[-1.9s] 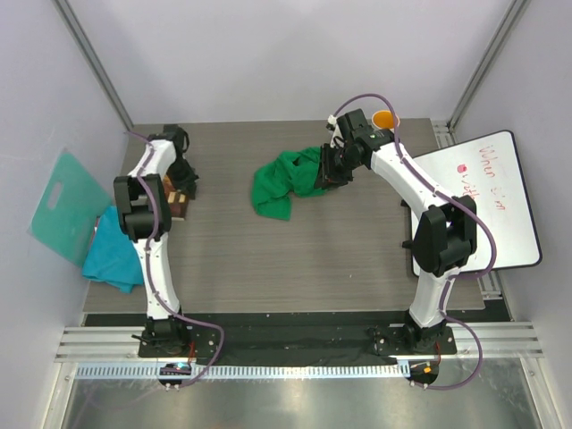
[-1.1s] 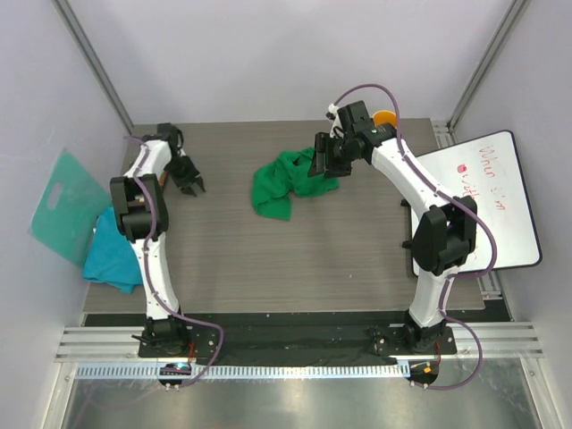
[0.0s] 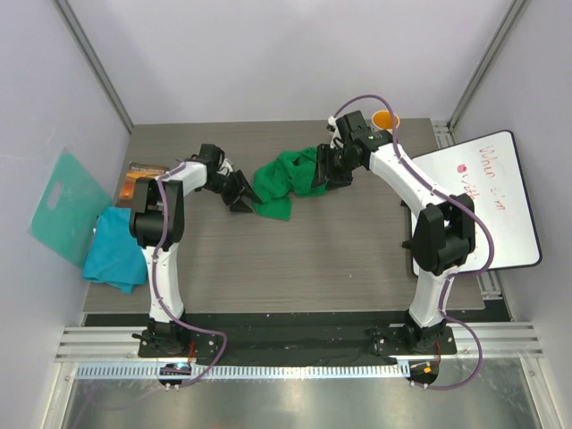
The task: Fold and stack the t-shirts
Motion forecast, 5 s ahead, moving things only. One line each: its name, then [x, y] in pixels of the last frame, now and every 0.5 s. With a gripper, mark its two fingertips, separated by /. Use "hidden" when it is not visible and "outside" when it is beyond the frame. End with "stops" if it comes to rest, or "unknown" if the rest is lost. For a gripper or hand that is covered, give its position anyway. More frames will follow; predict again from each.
green t-shirt: [288, 179] [289, 179] [296, 174] [270, 193] [252, 198] [251, 199] [248, 206] [248, 207] [248, 207] [252, 192] [254, 162]
robot's left gripper: [254, 210]/[261, 202] [263, 206]/[263, 206] [282, 150]/[282, 150] [252, 129]/[252, 129] [228, 118]/[228, 118] [226, 131]/[226, 131] [221, 154]/[221, 154] [216, 159]/[216, 159] [216, 162]/[216, 162] [204, 156]/[204, 156] [183, 124]/[183, 124]
robot's right gripper: [313, 187]/[325, 188] [314, 191]/[326, 193] [314, 189]/[326, 190] [317, 172]/[330, 173] [311, 175]/[325, 177] [291, 189]/[307, 193] [269, 191]/[283, 203] [255, 210]/[267, 222] [260, 211]/[260, 211] [264, 172]/[264, 172] [292, 111]/[292, 111]

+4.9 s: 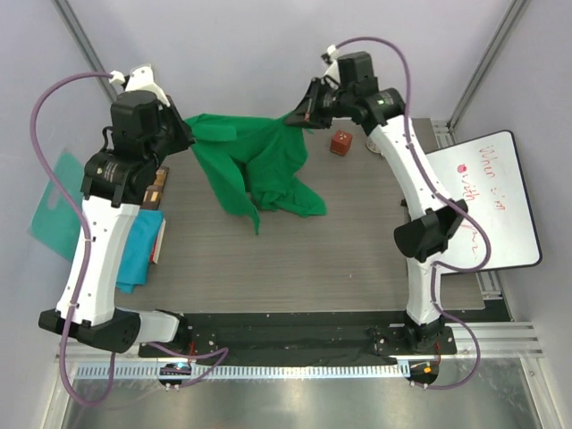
green t-shirt: [256, 164] [249, 158] [255, 193] [258, 219] [256, 227] [256, 227] [256, 226] [256, 225] [256, 225] [256, 225] [267, 212]
robot's left gripper: [187, 126]/[187, 126] [167, 123]/[167, 123] [190, 148]/[190, 148] [194, 183]/[194, 183] [190, 194]/[190, 194] [187, 191]/[187, 191] [188, 191]/[188, 191] [190, 192]/[190, 192] [191, 192]/[191, 192] [191, 193]/[191, 193] [198, 203]/[198, 203]
robot's right gripper: [286, 124]/[286, 124] [306, 90]/[306, 90] [296, 114]/[296, 114] [282, 206]/[282, 206] [269, 201]/[272, 202] [291, 154]/[306, 160] [304, 176]/[320, 182] [295, 177]/[309, 184] [281, 176]/[293, 183] [282, 185]/[282, 185] [310, 155]/[311, 156]

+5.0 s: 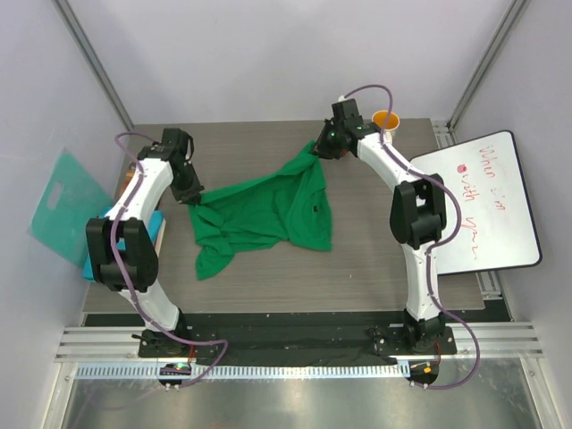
robot's left gripper: [198, 203]/[198, 203] [206, 211]/[214, 207] [207, 213]/[216, 208] [207, 211]/[218, 206] [201, 216]/[212, 212] [200, 213]/[209, 210] [205, 211]/[205, 211] [201, 177]/[201, 177] [205, 179]/[210, 177] [209, 186]/[217, 183] [215, 182]/[222, 179]

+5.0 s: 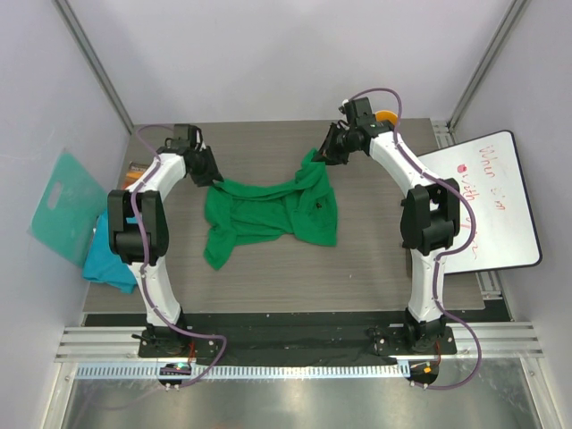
green t-shirt: [273, 210] [273, 210] [273, 210] [273, 210] [273, 210] [273, 208] [278, 187] [283, 191] [283, 211] [278, 234] [275, 234]
robot's left gripper: [215, 182]/[222, 179] [215, 189]/[222, 185] [216, 188]/[223, 185] [219, 190]/[226, 186] [222, 187]/[226, 185] [220, 179]/[220, 179] [205, 151]/[205, 151] [149, 158]/[149, 158] [108, 161]/[108, 161] [178, 159]/[178, 159] [194, 160]/[194, 160]
robot's right gripper: [314, 163]/[314, 163] [314, 162]/[314, 163] [314, 162]/[315, 163] [315, 164]/[316, 164] [316, 166]/[316, 166] [319, 160]/[319, 161] [349, 118]/[349, 118] [379, 128]/[380, 128] [440, 106]/[441, 106] [373, 141]/[373, 141] [343, 171]/[343, 171]

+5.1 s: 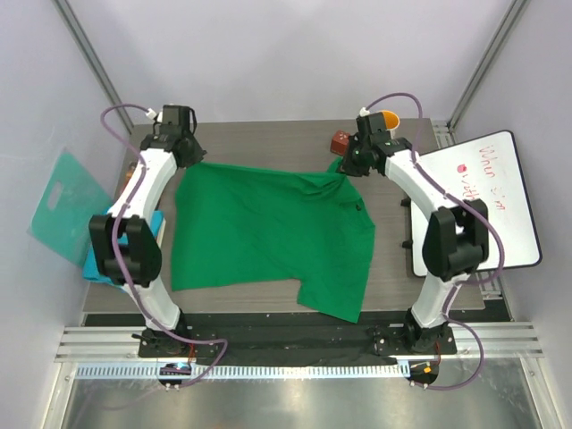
robot's left gripper: [197, 159]/[197, 159] [206, 150]/[206, 150] [201, 162]/[208, 159] [191, 167]/[199, 163] [190, 177]/[199, 174] [190, 179]/[198, 175] [190, 179]/[199, 176] [193, 179]/[201, 176] [195, 182]/[203, 179] [189, 170]/[199, 165] [191, 157]/[199, 151]
robot's right gripper: [341, 171]/[341, 171] [328, 155]/[330, 156] [324, 154]/[335, 157] [323, 146]/[335, 149] [311, 168]/[322, 171] [311, 170]/[323, 173] [311, 168]/[323, 170] [313, 167]/[321, 169] [315, 163]/[316, 163] [316, 166]/[316, 166] [332, 151]/[332, 151]

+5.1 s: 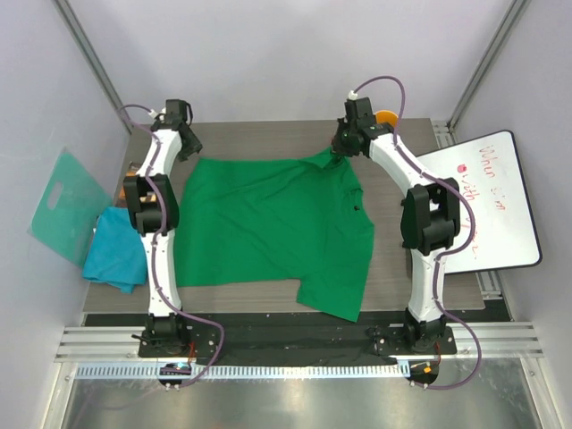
robot's left gripper: [188, 157]/[196, 151] [192, 162]/[201, 156] [200, 164]/[208, 159] [205, 163]/[205, 163] [185, 149]/[185, 149] [179, 160]/[179, 160] [172, 167]/[172, 167] [177, 190]/[177, 190] [178, 183]/[178, 183] [179, 158]/[179, 158] [183, 151]/[183, 151]
robot's right gripper: [334, 152]/[334, 152] [338, 162]/[338, 162] [335, 167]/[335, 167] [336, 165]/[336, 165] [335, 151]/[335, 151] [328, 154]/[328, 154] [333, 173]/[333, 173] [334, 181]/[334, 181] [331, 195]/[331, 195] [326, 155]/[326, 155] [335, 153]/[335, 153]

